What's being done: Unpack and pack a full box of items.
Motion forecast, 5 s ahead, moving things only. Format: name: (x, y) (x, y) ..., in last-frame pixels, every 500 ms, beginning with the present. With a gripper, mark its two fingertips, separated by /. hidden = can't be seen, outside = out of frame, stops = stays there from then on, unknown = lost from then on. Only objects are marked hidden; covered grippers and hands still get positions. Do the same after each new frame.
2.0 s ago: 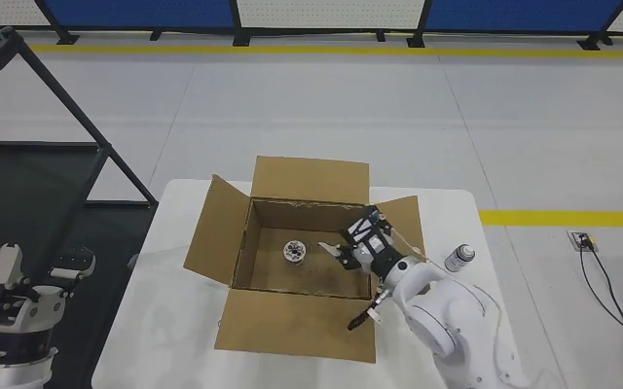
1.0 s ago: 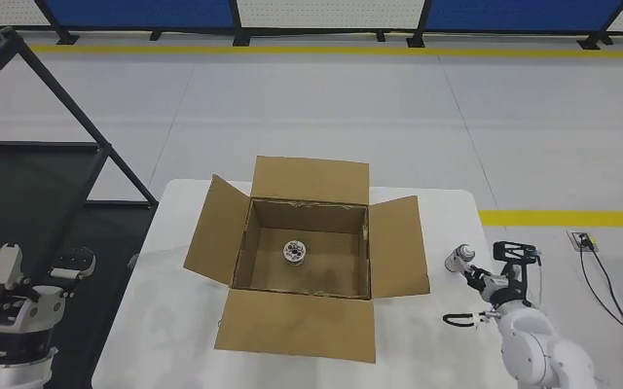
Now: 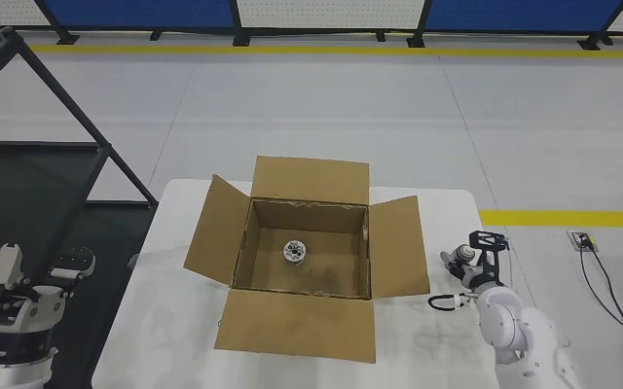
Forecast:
small spray can: (459, 258) (466, 252) (471, 229) (429, 212) (349, 218) (337, 228) (324, 237) (322, 243) (326, 246) stops
robot's left gripper: (82, 250)/(5, 248) (82, 250)/(5, 248) (82, 250)/(5, 248) (82, 250)/(5, 248) (82, 250)/(5, 248) (82, 250)/(5, 248) (82, 250)/(5, 248) (82, 250)/(5, 248) (82, 250)/(5, 248) (82, 250)/(5, 248) (126, 268)/(87, 269)
robot's right gripper: (438, 253)/(484, 260) (457, 249)/(471, 252) (471, 222)/(487, 226) (417, 206)/(435, 203) (325, 221)/(341, 209) (311, 233)/(323, 222) (314, 246)/(325, 236) (314, 249)/(325, 239) (307, 258)/(337, 232) (300, 257)/(342, 220) (299, 261)/(342, 219)

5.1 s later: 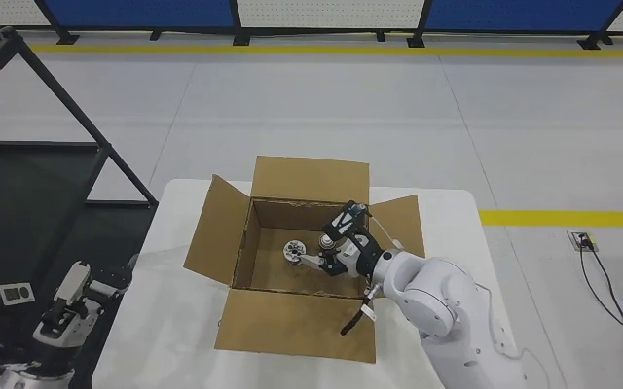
robot's left gripper: (121, 266)/(78, 266) (133, 260)/(100, 247) (179, 253)/(173, 234) (206, 257)/(208, 243) (235, 254)/(244, 239) (256, 259)/(270, 240) (260, 260)/(274, 238) (261, 260)/(277, 238) (262, 260)/(278, 238) (243, 247)/(246, 226) (181, 299)/(178, 278)
robot's right gripper: (299, 261)/(342, 219) (315, 235)/(357, 205) (431, 219)/(451, 217) (401, 237)/(420, 232) (355, 242)/(375, 224) (320, 232)/(341, 222) (311, 229)/(334, 222) (311, 231)/(334, 224) (312, 233)/(335, 226) (322, 227)/(338, 214) (340, 222)/(353, 208)

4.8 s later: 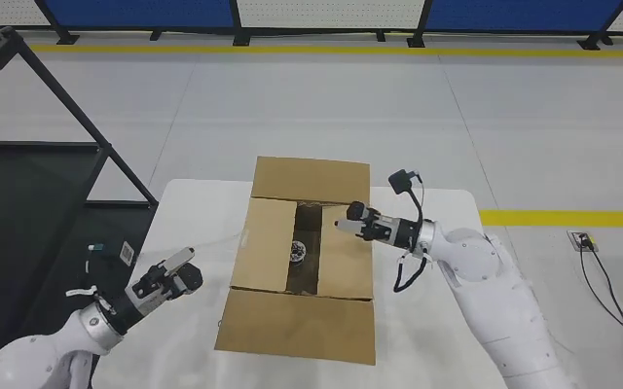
robot's left gripper: (198, 272)/(190, 249) (175, 313)/(177, 296) (191, 320)/(197, 303) (210, 333)/(216, 327) (217, 339)/(222, 341) (216, 324)/(207, 324) (213, 310)/(194, 308) (224, 282)/(207, 273) (228, 273)/(218, 259) (236, 259)/(231, 234) (245, 249)/(247, 220)
robot's right gripper: (336, 224)/(349, 210) (344, 218)/(363, 205) (357, 194)/(372, 193) (361, 173)/(379, 181) (356, 172)/(367, 183) (362, 168)/(367, 176) (366, 169)/(365, 170) (357, 188)/(358, 186) (350, 199)/(354, 196) (338, 206)/(349, 209) (335, 213)/(343, 223)

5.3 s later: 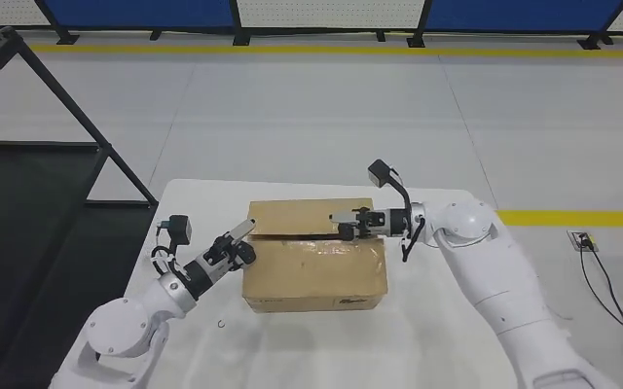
clear tape strip: (192, 253) (192, 253) (192, 253) (192, 253) (192, 253) (192, 253) (192, 253) (192, 253) (192, 253) (192, 253) (179, 238)
robot's left gripper: (249, 248)/(252, 220) (205, 236)/(189, 207) (168, 247)/(137, 216) (168, 247)/(137, 216) (168, 247)/(137, 216) (168, 247)/(137, 216) (168, 247)/(137, 216) (187, 264)/(162, 232) (214, 281)/(200, 244) (220, 259)/(200, 222) (200, 238)/(167, 206)
robot's right gripper: (332, 216)/(341, 227) (344, 215)/(348, 228) (355, 211)/(356, 225) (356, 208)/(355, 222) (361, 206)/(353, 229) (353, 213)/(354, 234) stops

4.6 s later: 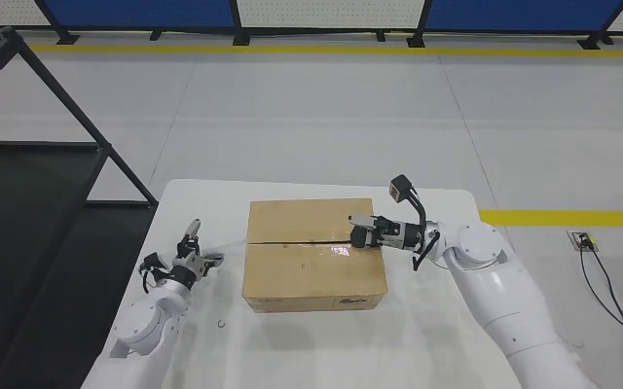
clear tape strip: (192, 253) (176, 234) (165, 221) (154, 213) (149, 207) (148, 206) (189, 207) (229, 209) (285, 223) (314, 247) (316, 262)
robot's left gripper: (217, 255)/(195, 219) (196, 234)/(161, 202) (189, 223)/(151, 192) (184, 218)/(148, 190) (176, 215)/(136, 192) (175, 214)/(142, 194) (189, 209)/(161, 192) (219, 210)/(204, 196) (238, 217)/(233, 205) (252, 218)/(252, 205) (250, 216)/(250, 201)
robot's right gripper: (351, 217)/(353, 235) (351, 217)/(353, 235) (351, 217)/(353, 235) (351, 217)/(353, 235) (349, 217)/(352, 236) (355, 215)/(356, 234) (360, 209)/(359, 232) (364, 207)/(361, 231) (367, 211)/(363, 235) (390, 224)/(376, 246) (417, 231)/(399, 250)

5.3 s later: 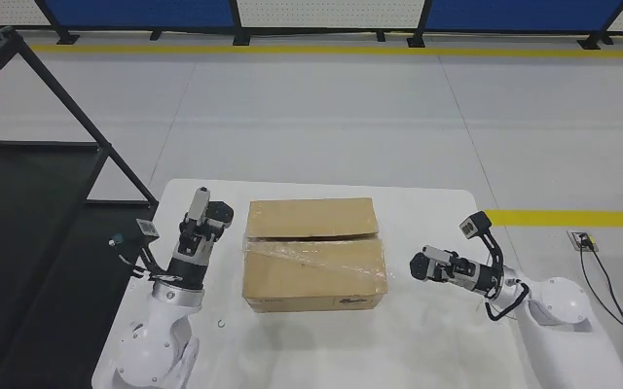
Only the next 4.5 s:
clear tape strip: (316, 262) (316, 262) (316, 262) (316, 257) (315, 249) (312, 238) (314, 230) (316, 228) (318, 230) (320, 232)
robot's left gripper: (221, 205)/(202, 191) (154, 221)/(117, 204) (160, 223)/(124, 207) (157, 226)/(120, 211) (152, 232)/(112, 217) (157, 237)/(121, 221) (185, 239)/(159, 222) (223, 234)/(207, 207) (243, 232)/(238, 203) (252, 227)/(250, 198)
robot's right gripper: (426, 249)/(412, 264) (415, 261)/(406, 284) (386, 275)/(387, 284) (383, 271)/(383, 271) (376, 251)/(376, 251) (371, 223)/(371, 223) (376, 210)/(376, 210) (380, 206)/(380, 206) (391, 215)/(391, 215) (391, 219)/(391, 219)

